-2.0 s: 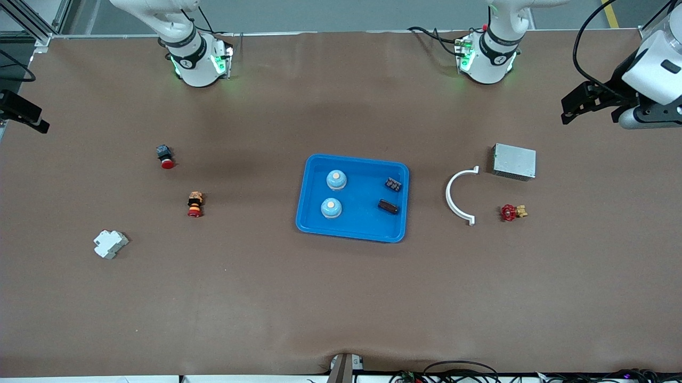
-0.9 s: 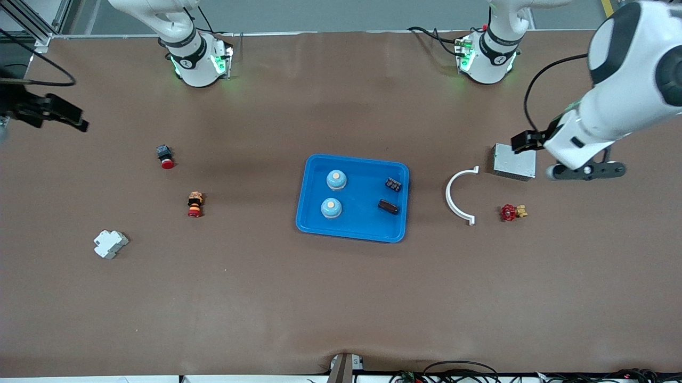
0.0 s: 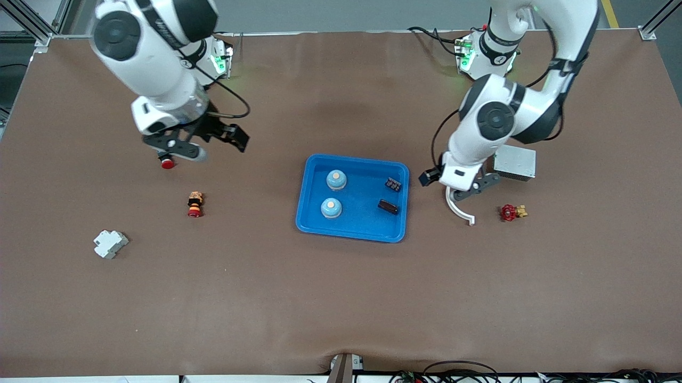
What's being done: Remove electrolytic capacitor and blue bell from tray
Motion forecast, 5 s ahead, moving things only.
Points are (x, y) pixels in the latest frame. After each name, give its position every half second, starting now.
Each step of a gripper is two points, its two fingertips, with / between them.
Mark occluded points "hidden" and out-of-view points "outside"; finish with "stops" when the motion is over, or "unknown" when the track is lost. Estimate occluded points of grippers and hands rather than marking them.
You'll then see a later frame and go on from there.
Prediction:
blue bell: (337, 180) (337, 180) (337, 180) (337, 180) (337, 180) (337, 180) (337, 180) (337, 180) (334, 177) hidden (163, 213)
short black capacitor: (393, 184) (393, 184) (393, 184) (393, 184) hidden (418, 192) (473, 198) (492, 204) (478, 203) hidden hidden
robot's left gripper: (425, 183)/(448, 171) (397, 189)/(411, 172) (393, 191)/(402, 177) (388, 198)/(397, 183) (386, 193)/(391, 186) (422, 195)/(429, 187) (477, 196)/(485, 188) (489, 204)/(496, 197) (474, 204)/(481, 197) (471, 215)/(488, 199) (457, 220)/(478, 200)
robot's right gripper: (212, 139)/(244, 148) (276, 142)/(304, 153) (302, 153)/(328, 166) (316, 161)/(339, 175) (322, 167)/(344, 181) (325, 167)/(346, 181) (326, 170)/(347, 183) (330, 175)/(345, 184) (326, 171)/(342, 181) (272, 182)/(292, 190) (157, 209)/(180, 210)

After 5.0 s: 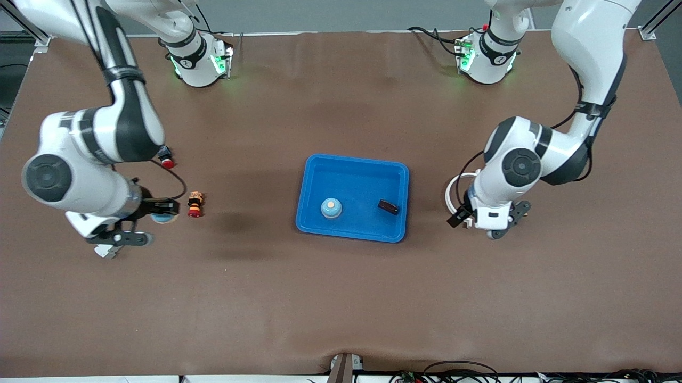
blue bell: (163, 213) (141, 214) (142, 209) (149, 206) (152, 205) (155, 207) (159, 210) stops
dark brown capacitor: (389, 206) (389, 206) (389, 206) (390, 209) (393, 215) hidden hidden hidden (544, 232) stops
robot's left gripper: (454, 220)/(474, 200) (404, 223)/(419, 200) (381, 218)/(391, 199) (385, 214)/(389, 207) (401, 223)/(405, 215) (444, 224)/(450, 216) (500, 226)/(507, 219) (538, 226)/(546, 220) (543, 235)/(550, 229) (536, 237)/(550, 228) (551, 237)/(579, 224)
robot's right gripper: (152, 210)/(175, 211) (128, 213)/(150, 212) (131, 209)/(151, 207) (137, 203)/(156, 203) (143, 205)/(161, 204) (147, 206)/(164, 206) (147, 208)/(165, 208) (150, 210)/(167, 211) (151, 212)/(168, 212) (145, 212)/(171, 213) (152, 216)/(179, 214)

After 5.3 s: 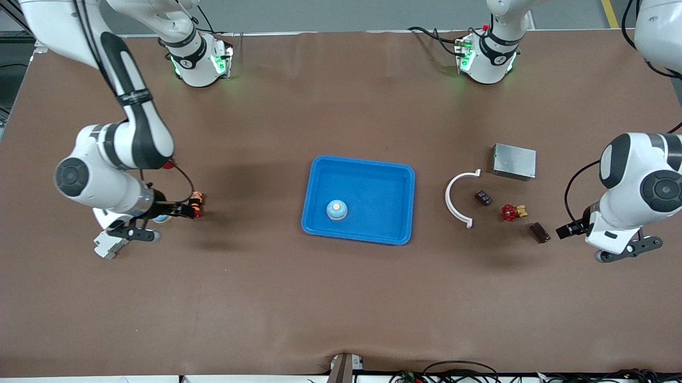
blue bell: (337, 210) (337, 210) (337, 210) (337, 210) (337, 210) (337, 210) (337, 209) (336, 209) (336, 208) (323, 212) (255, 228)
robot's left gripper: (566, 233)/(598, 223) (565, 219)/(602, 209) (579, 203)/(622, 197) (596, 175)/(644, 172) (580, 137)/(628, 136) (584, 120)/(632, 119) (594, 115)/(643, 113) (592, 115)/(640, 113) (587, 115)/(635, 114) (576, 115)/(624, 115) (572, 113)/(619, 113)
robot's right gripper: (164, 212)/(192, 215) (241, 198)/(267, 211) (305, 181)/(329, 197) (325, 178)/(348, 195) (325, 185)/(347, 202) (325, 195)/(346, 212) (324, 199)/(345, 216) (328, 202)/(343, 214) (331, 201)/(344, 212) (325, 200)/(340, 211) (244, 224)/(264, 232)

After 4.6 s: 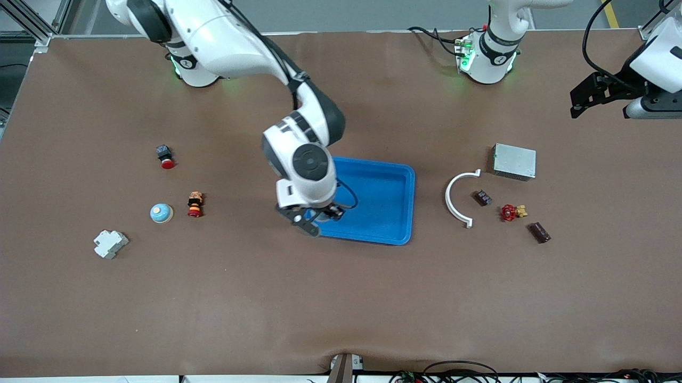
blue bell: (320, 213) (236, 232) (170, 242) (138, 249) (145, 253) stops
robot's right gripper: (312, 204)/(328, 215) (225, 228)/(245, 235) (158, 239)/(179, 242) (125, 249)/(144, 249) (133, 254)/(151, 253) (130, 254)/(148, 254) (135, 255)/(153, 254) (136, 255)/(154, 255) (132, 256)/(159, 256) (121, 253)/(149, 252) (102, 228)/(134, 231)

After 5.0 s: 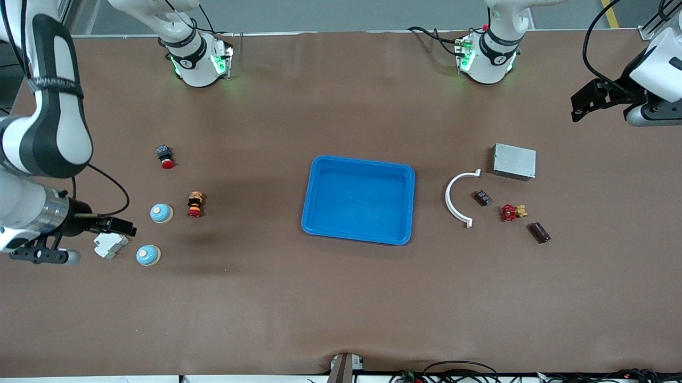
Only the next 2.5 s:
robot's right gripper: (101, 231)/(133, 233) (89, 201)/(125, 204) (52, 171)/(92, 174) (29, 165)/(69, 167) (23, 161)/(65, 163) (8, 157)/(53, 158)

